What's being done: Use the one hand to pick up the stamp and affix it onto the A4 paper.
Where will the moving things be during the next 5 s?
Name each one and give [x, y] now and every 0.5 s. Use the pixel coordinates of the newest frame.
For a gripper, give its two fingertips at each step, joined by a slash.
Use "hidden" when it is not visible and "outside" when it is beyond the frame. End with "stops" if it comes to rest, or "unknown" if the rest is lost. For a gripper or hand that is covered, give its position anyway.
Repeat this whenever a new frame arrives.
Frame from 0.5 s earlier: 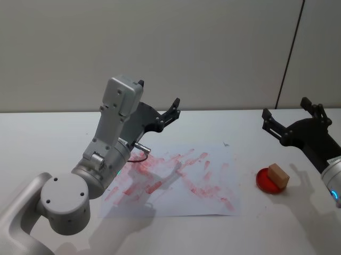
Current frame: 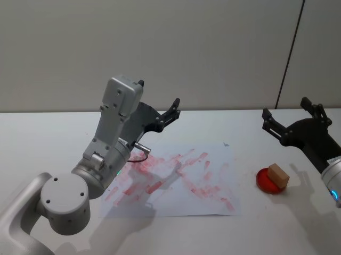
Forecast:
wooden stamp: [278, 176] [278, 176] [278, 176] [278, 176] [278, 176] [278, 176] [278, 176] [278, 176] [270, 163] [246, 153] [214, 159]
robot's right gripper: [265, 114]/[301, 103] [265, 114]/[301, 103] [278, 127]/[314, 118] [298, 164]/[332, 156] [288, 178]/[320, 168] [272, 178]/[302, 167] [266, 176]/[289, 167] [271, 173]/[280, 169] [268, 164]/[275, 161] [237, 141]/[244, 138] [206, 158]/[212, 155]

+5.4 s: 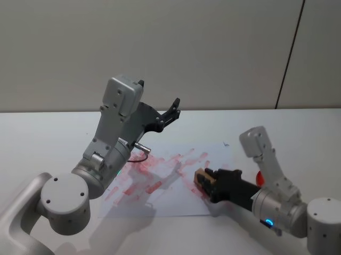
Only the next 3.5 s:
wooden stamp: [205, 180] [203, 185] [209, 168] [248, 144] [289, 155] [291, 161] [285, 164] [278, 167]
robot's right gripper: [199, 179]/[204, 175] [198, 186]/[204, 182] [203, 171]/[208, 167] [241, 136]/[248, 133] [289, 153]/[296, 151] [292, 162]/[299, 159] [283, 165]/[290, 162] [273, 165]/[279, 162]

